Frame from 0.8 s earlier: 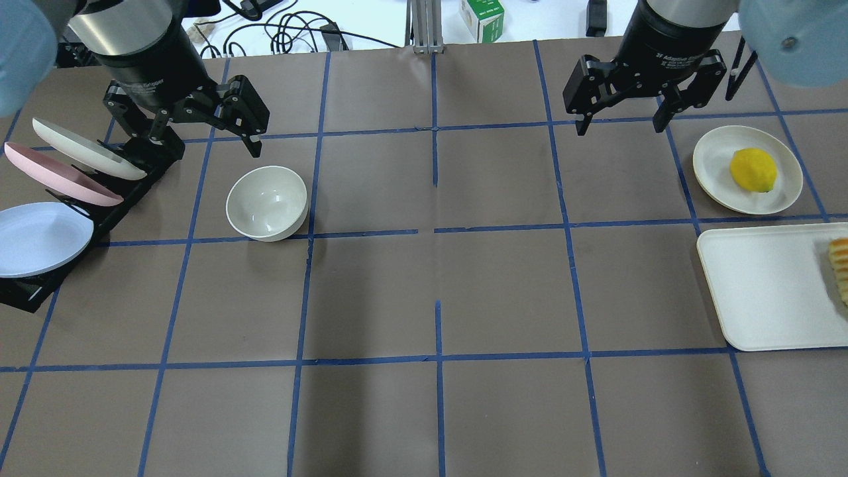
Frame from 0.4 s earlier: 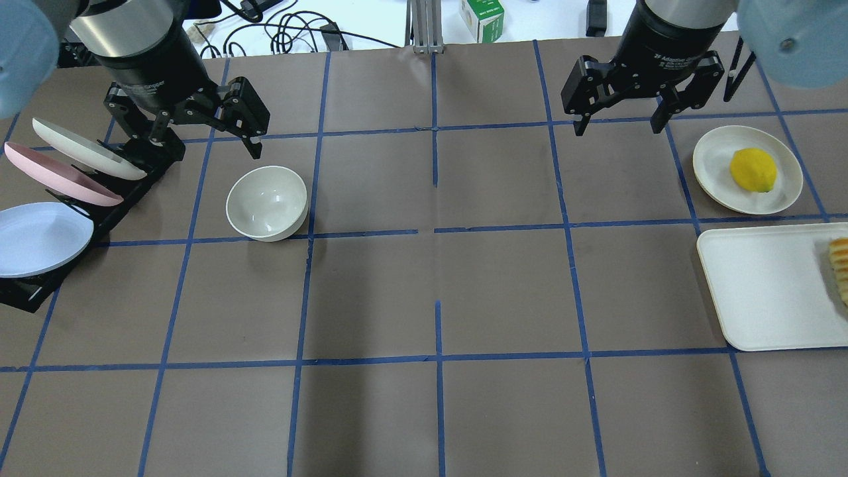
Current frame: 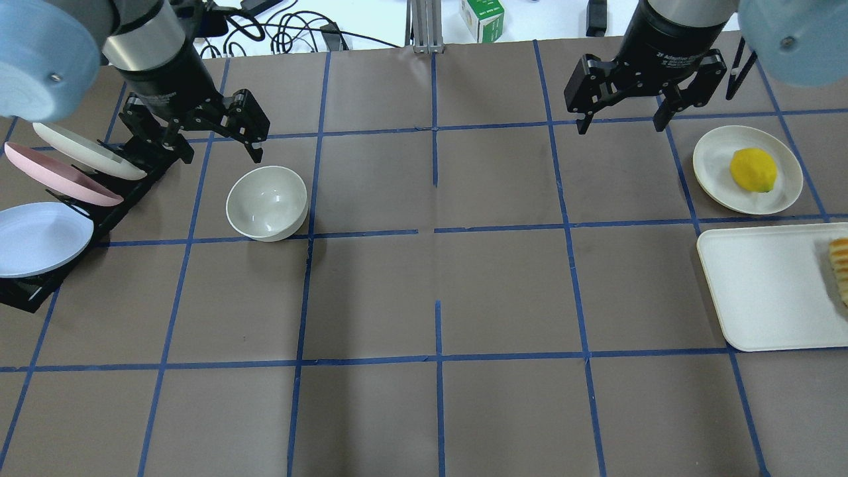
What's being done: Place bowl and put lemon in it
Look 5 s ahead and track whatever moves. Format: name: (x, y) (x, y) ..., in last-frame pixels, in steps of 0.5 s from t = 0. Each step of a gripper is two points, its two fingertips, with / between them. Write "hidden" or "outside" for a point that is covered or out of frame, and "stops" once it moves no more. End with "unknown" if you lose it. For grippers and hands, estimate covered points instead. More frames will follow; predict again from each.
white bowl: (268, 203) (268, 203) (268, 203) (268, 203) (272, 200) (310, 183) (396, 195) (424, 198) (433, 200) stops
yellow lemon: (753, 170) (753, 170) (753, 170) (753, 170) (753, 170) (753, 170) (753, 170) (762, 143) (722, 120) (628, 111) (496, 143)
robot's left gripper: (194, 159)/(257, 158) (199, 178)/(248, 178) (209, 195)/(251, 194) (222, 207)/(255, 205) (245, 206)/(245, 206) (276, 192)/(276, 192) (362, 206)/(362, 206) (397, 210)/(397, 210) (397, 207)/(399, 207) (334, 174)/(379, 167) (233, 156)/(294, 154)
robot's right gripper: (583, 129)/(653, 127) (669, 116)/(737, 112) (787, 115)/outside (807, 126)/outside (758, 159)/(802, 150) (739, 169)/(780, 161) (735, 177)/(769, 169) (748, 156)/(775, 149) (732, 117)/(766, 109) (605, 114)/(643, 109) (472, 143)/(508, 143)

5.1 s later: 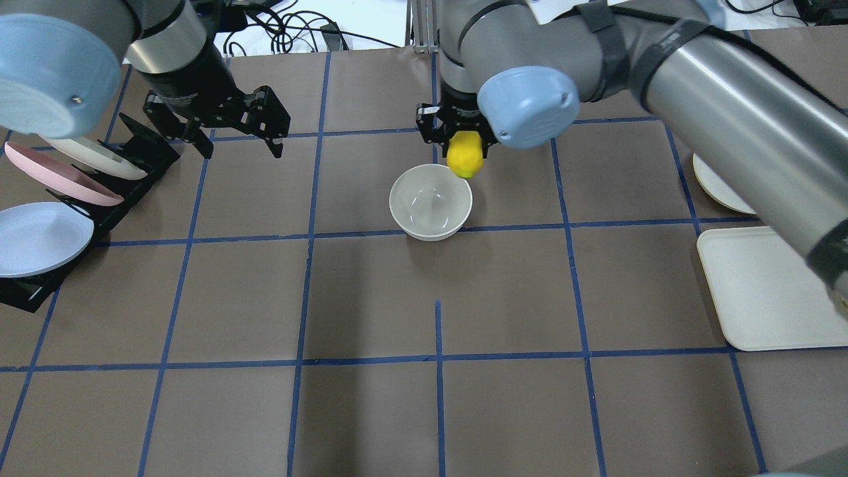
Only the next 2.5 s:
yellow lemon: (465, 152) (434, 186) (429, 204) (428, 207) (430, 211) (433, 212)
robot's left gripper: (215, 154)/(278, 153) (187, 154)/(253, 152) (181, 155)/(248, 153) (180, 155)/(248, 153) stops
robot's right gripper: (448, 153)/(483, 154) (415, 188)/(446, 190) (414, 203)/(444, 205) (414, 205)/(443, 208) (408, 189)/(456, 192) (434, 156)/(494, 158)

